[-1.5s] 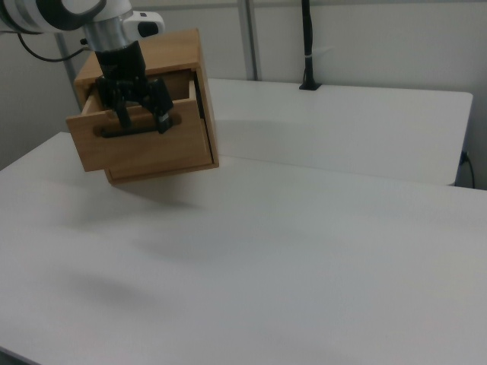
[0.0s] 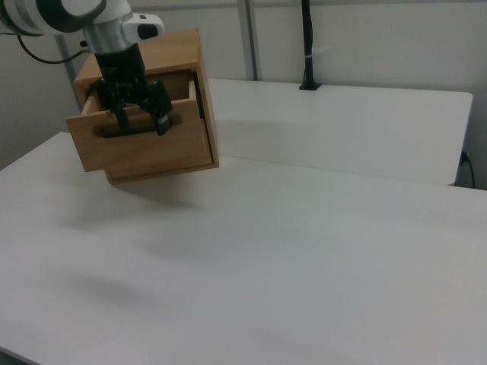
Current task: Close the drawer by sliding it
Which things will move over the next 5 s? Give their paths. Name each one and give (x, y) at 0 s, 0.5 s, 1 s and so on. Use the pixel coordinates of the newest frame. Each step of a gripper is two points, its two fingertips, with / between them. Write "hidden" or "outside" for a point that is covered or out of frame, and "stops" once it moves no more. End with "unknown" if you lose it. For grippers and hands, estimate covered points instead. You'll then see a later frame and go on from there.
wooden drawer with black handle: (138, 120) (138, 120) (138, 120) (138, 120) (138, 119) (138, 115) (140, 106) (142, 98) (143, 94) (144, 90) (145, 88)
gripper: (163, 134)/(129, 129) (164, 133)/(127, 131) (160, 144)/(122, 146) (132, 156)/(123, 156) (134, 154)/(132, 154) (141, 144)/(141, 144) (147, 130)/(146, 130) (148, 116)/(148, 116) (149, 108)/(149, 108) (151, 104)/(151, 103) (152, 103)/(152, 103)

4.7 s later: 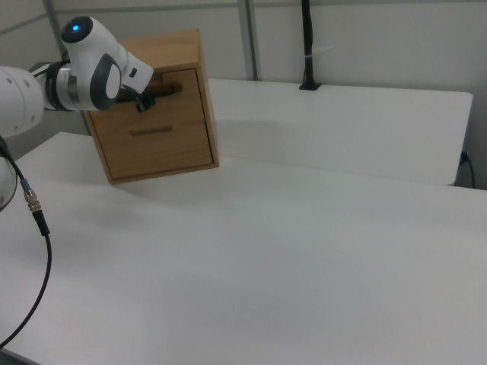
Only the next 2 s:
gripper: (152, 104)/(152, 104) (152, 103)/(152, 103) (156, 98)/(156, 98) (140, 118)/(136, 113) (130, 130)/(114, 117)

